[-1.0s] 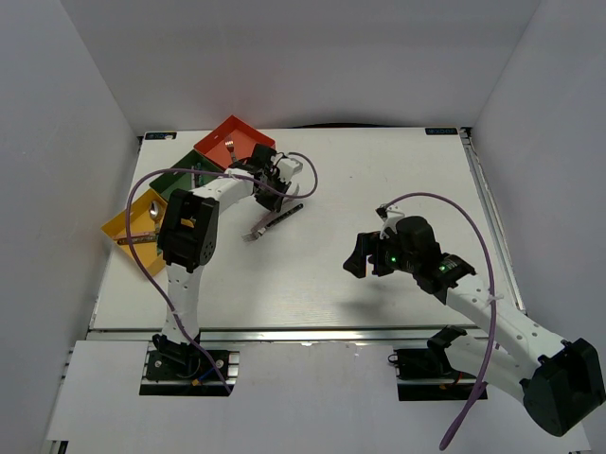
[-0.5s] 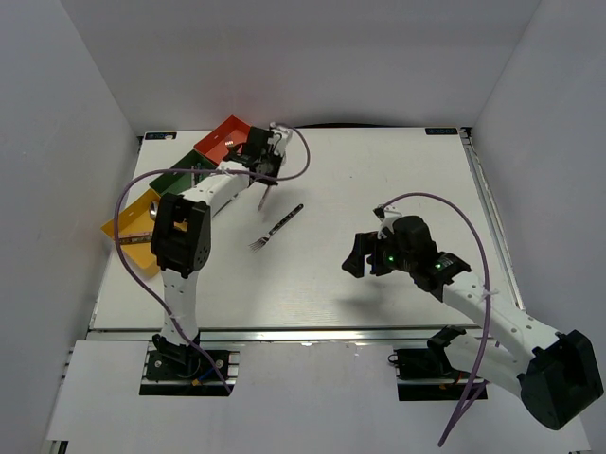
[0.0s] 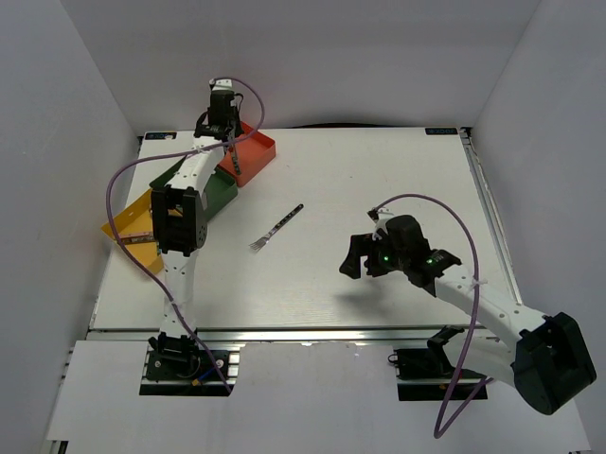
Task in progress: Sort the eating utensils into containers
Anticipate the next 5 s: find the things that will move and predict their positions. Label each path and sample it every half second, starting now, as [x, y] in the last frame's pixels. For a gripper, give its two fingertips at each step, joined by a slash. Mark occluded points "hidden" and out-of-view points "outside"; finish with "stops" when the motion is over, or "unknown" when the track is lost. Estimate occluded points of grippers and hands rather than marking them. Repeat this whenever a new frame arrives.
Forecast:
black-handled fork: [276, 227] [276, 227] [276, 227] [278, 229] [282, 231] [250, 150] [242, 146] [243, 153] stops
robot's left gripper: [231, 127]/[233, 127] [222, 136]/[248, 133] [279, 197]/[300, 208] [278, 224]/[295, 233] [289, 223]/[291, 224] [247, 117]/[250, 117] [231, 135]/[237, 135] [205, 118]/[234, 113] [139, 200]/[173, 182] [133, 245]/[165, 226] [134, 243]/[165, 223]
robot's right gripper: [341, 268]/[364, 263] [339, 270]/[361, 265] [343, 265]/[365, 259] [345, 267]/[367, 261] [345, 269]/[367, 263] [341, 270]/[363, 264] [338, 275]/[360, 271] [339, 264]/[363, 259] [381, 217]/[413, 213] [385, 240]/[417, 234] [383, 240]/[414, 235]

